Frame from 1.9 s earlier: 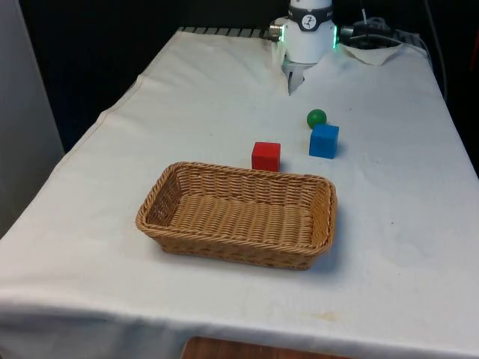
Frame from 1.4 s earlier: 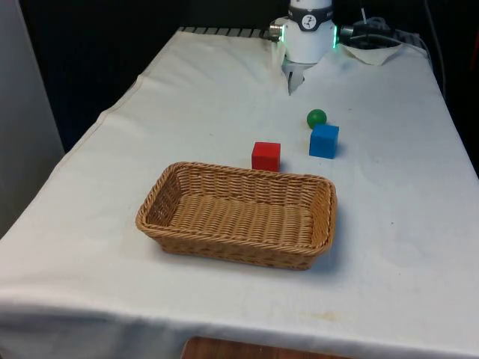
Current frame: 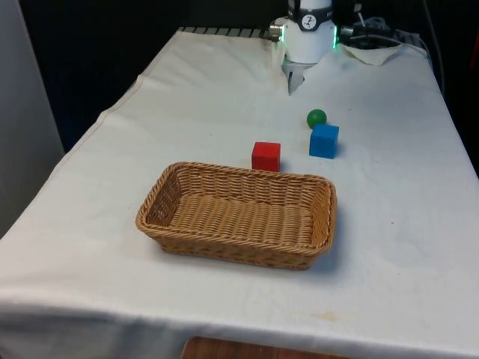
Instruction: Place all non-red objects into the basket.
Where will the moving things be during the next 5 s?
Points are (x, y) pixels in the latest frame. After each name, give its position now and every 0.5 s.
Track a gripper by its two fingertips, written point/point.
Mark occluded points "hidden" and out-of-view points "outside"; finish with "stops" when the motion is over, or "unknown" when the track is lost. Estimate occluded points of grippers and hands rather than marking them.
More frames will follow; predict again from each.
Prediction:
black robot gripper: (296, 18)/(353, 19) (311, 42)/(366, 43) (317, 67)/(369, 72) (308, 87)/(359, 91) (305, 103)/(355, 106) (306, 116)/(355, 118) (305, 127)/(354, 129) (303, 137)/(350, 139) (301, 145)/(348, 147) (302, 146)/(347, 148) (306, 146)/(343, 149)

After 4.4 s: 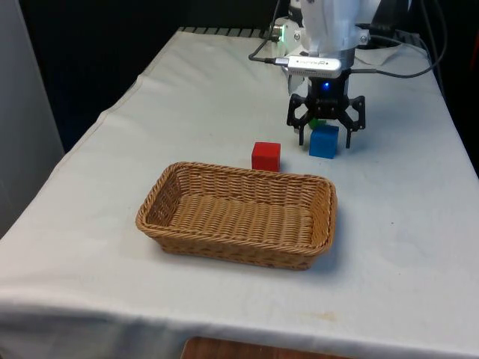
blue cube: (324, 141) (324, 141) (326, 133) (329, 124) (329, 114) (321, 115) (304, 134) (285, 159) (279, 183) (278, 202) (278, 202)
black robot gripper: (301, 145)/(348, 147) (305, 147)/(344, 150) (309, 142)/(343, 143) (314, 135)/(344, 135) (313, 126)/(346, 124) (304, 127)/(339, 127) (287, 146)/(322, 147) (266, 171)/(303, 173) (257, 190)/(298, 194) (250, 203)/(299, 208) (245, 192)/(303, 197)

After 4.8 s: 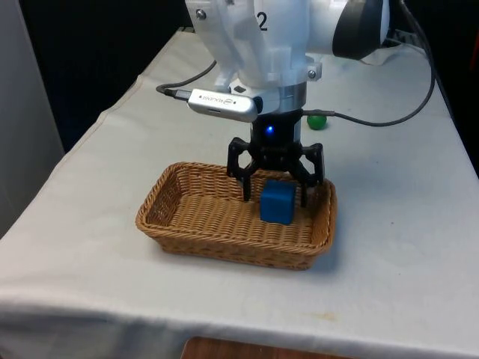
black robot gripper: (246, 200)/(304, 206) (241, 174)/(300, 179) (236, 147)/(294, 151) (230, 120)/(286, 123) (229, 101)/(283, 103) (235, 82)/(288, 83) (251, 65)/(304, 65) (270, 58)/(322, 57) (287, 53)/(337, 52) (296, 58)/(345, 57) (295, 71)/(343, 70)

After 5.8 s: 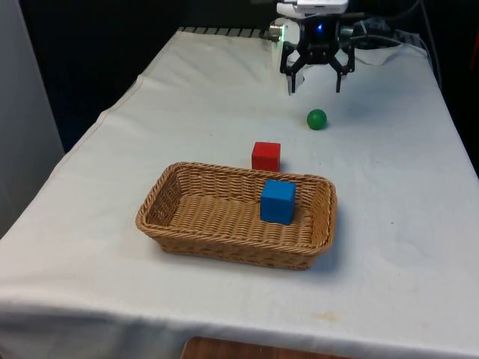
green ball: (317, 119) (317, 119) (317, 119) (315, 119) (308, 117) (308, 108) (306, 89) (300, 70) (282, 54) (263, 55) (248, 80)
black robot gripper: (293, 92)/(338, 92) (291, 103)/(334, 104) (289, 113)/(331, 115) (289, 121)/(327, 123) (296, 124)/(320, 126) (296, 116)/(319, 117) (293, 98)/(318, 98) (287, 80)/(313, 79) (268, 66)/(296, 65) (249, 66)/(278, 66) (234, 91)/(263, 91)

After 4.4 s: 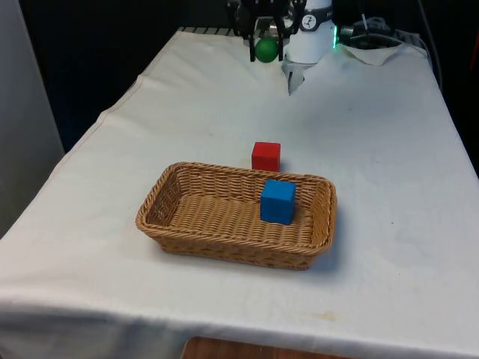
green ball: (266, 50) (251, 74) (238, 102) (229, 135) (230, 158) (231, 182) (231, 197) stops
black robot gripper: (252, 61)/(281, 61) (237, 85)/(266, 85) (224, 114)/(253, 114) (214, 145)/(244, 147) (208, 159)/(245, 162) (203, 174)/(246, 177) (200, 173)/(249, 176) (203, 148)/(255, 149) (207, 123)/(261, 123) (220, 107)/(274, 106) (234, 90)/(288, 89)

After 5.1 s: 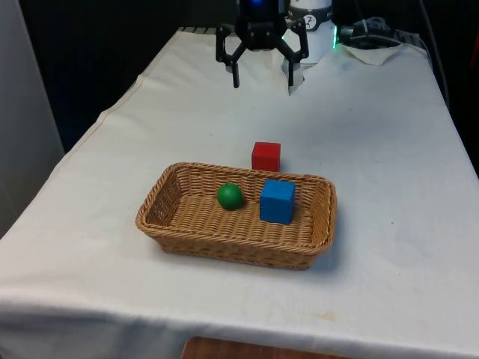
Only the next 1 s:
black robot gripper: (237, 87)/(290, 85) (251, 86)/(304, 84) (265, 85)/(318, 83)

